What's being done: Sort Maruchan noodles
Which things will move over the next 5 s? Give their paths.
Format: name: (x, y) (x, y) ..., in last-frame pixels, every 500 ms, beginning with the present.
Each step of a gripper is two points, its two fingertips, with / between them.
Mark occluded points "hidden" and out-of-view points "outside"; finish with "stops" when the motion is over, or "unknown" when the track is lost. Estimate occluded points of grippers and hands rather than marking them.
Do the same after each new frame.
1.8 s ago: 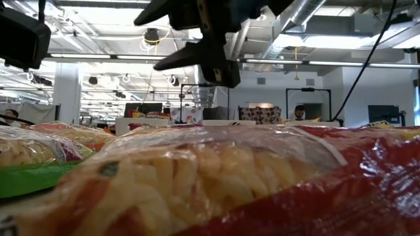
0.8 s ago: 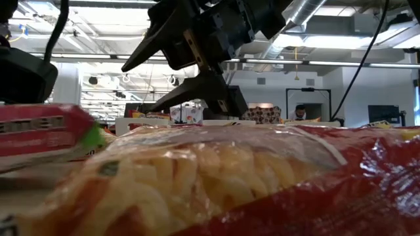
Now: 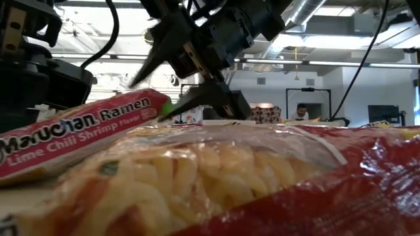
pink and green lime chili shrimp ramen packet: (69, 136) (108, 135) (135, 135) (132, 135) (127, 125) (132, 86) (170, 74) (207, 78) (229, 92) (229, 105) (228, 115)
robot's left gripper: (1, 180)/(1, 180) (50, 175)/(50, 175) (87, 159)/(87, 159) (104, 118)/(104, 118) (125, 14)/(125, 14) outside outside (149, 3)/(149, 3) (151, 24)/(151, 24) (149, 32)/(149, 32) (149, 33)/(149, 33)
robot's right gripper: (134, 84)/(164, 120) (139, 93)/(168, 125) (155, 110)/(173, 126) (161, 115)/(167, 122) (150, 97)/(157, 104) (162, 65)/(167, 71) (184, 52)/(186, 56) (220, 67)/(221, 69) (234, 82)/(236, 84) (236, 93)/(238, 94) (232, 109)/(234, 110)

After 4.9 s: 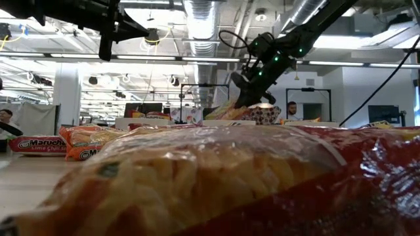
robot's left gripper: (149, 33)/(149, 33) (149, 35)/(149, 35) (148, 38)/(148, 38) (148, 39)/(148, 39) (148, 40)/(148, 40) (147, 44)/(147, 44) (148, 43)/(148, 43) (148, 43)/(148, 43) (147, 47)/(147, 47) stops
robot's right gripper: (233, 108)/(235, 109) (231, 109)/(236, 111) (231, 111)/(241, 115) (239, 95)/(249, 100) (232, 61)/(239, 67) (226, 76)/(233, 81) (226, 85)/(232, 89) (227, 100)/(233, 104) (228, 106)/(234, 109) (232, 108)/(233, 109) (230, 106)/(230, 106)

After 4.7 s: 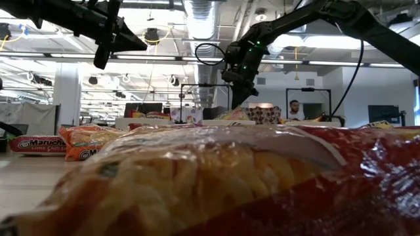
robot's left gripper: (147, 47)/(147, 47) (147, 47)/(147, 47) (146, 48)/(146, 48) (146, 48)/(146, 48) (146, 47)/(146, 47) (147, 42)/(147, 42) (142, 26)/(142, 26) (138, 29)/(138, 29) (121, 55)/(121, 54) (118, 96)/(123, 85) (110, 122)/(118, 112)
robot's right gripper: (232, 108)/(232, 108) (231, 110)/(231, 110) (230, 110)/(231, 110) (228, 108)/(232, 109) (239, 101)/(243, 103) (248, 78)/(254, 81) (250, 24)/(257, 33) outside outside outside/(308, 9) (292, 2)/(307, 12)

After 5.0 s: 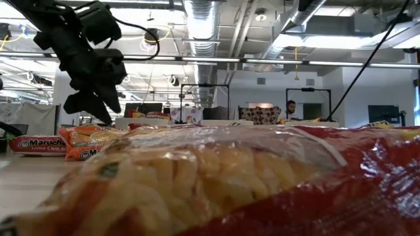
orange chicken ramen packet: (102, 142) (102, 142) (105, 141) (111, 134) (119, 124) (118, 123) (114, 124) (114, 124) (114, 124) (116, 124) (118, 124)
robot's left gripper: (110, 122)/(118, 112) (104, 140)/(113, 131) (113, 136)/(115, 133) (133, 111)/(133, 111) (139, 96)/(139, 96) (138, 96)/(138, 96) (135, 97)/(135, 97) (135, 97)/(135, 97) (138, 96)/(138, 96) (138, 97)/(138, 97) (141, 95)/(141, 95)
robot's right gripper: (292, 2)/(307, 12) (292, 1)/(306, 12) (288, 1)/(303, 12) (272, 5)/(286, 16) (242, 6)/(252, 19) (209, 37)/(212, 47) (182, 71)/(185, 77) (172, 79)/(173, 85) (162, 70)/(162, 78) (154, 91)/(155, 98) (151, 90)/(154, 97)

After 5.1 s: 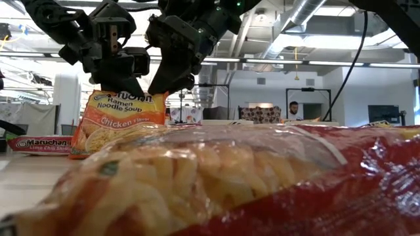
orange chicken ramen packet: (119, 125) (123, 125) (137, 127) (179, 115) (228, 98) (277, 81) (283, 97) (290, 113) (294, 119) (301, 125) (306, 127)
robot's left gripper: (142, 95)/(142, 95) (143, 94)/(143, 94) (156, 81)/(156, 81) (165, 44)/(165, 44) (165, 44)/(165, 44) (167, 52)/(167, 52) (166, 58)/(166, 58) (165, 60)/(165, 60) (163, 61)/(163, 61) (164, 62)/(164, 62) (161, 68)/(162, 66)
robot's right gripper: (151, 90)/(154, 97) (151, 109)/(154, 115) (166, 118)/(166, 118) (178, 74)/(178, 75) (234, 56)/(234, 56) (285, 67)/(285, 67) (302, 94)/(302, 95) (298, 108)/(298, 108) (300, 108)/(300, 108) (306, 106)/(305, 103) (296, 91)/(296, 88)

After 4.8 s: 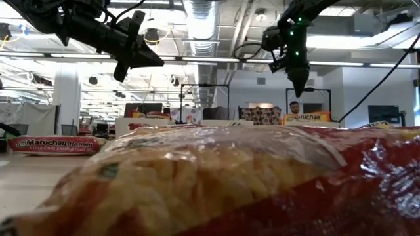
robot's left gripper: (163, 64)/(163, 63) (156, 73)/(161, 66) (166, 49)/(169, 36) (171, 15)/outside (168, 7)/outside (166, 12)/outside (165, 12)/outside (167, 15)/outside (165, 25)/(162, 5) stops
robot's right gripper: (299, 97)/(299, 95) (288, 77)/(289, 74) (289, 55)/(291, 55) (271, 26)/(277, 36) (305, 8)/(312, 19) (386, 4)/(398, 14) outside outside outside outside outside

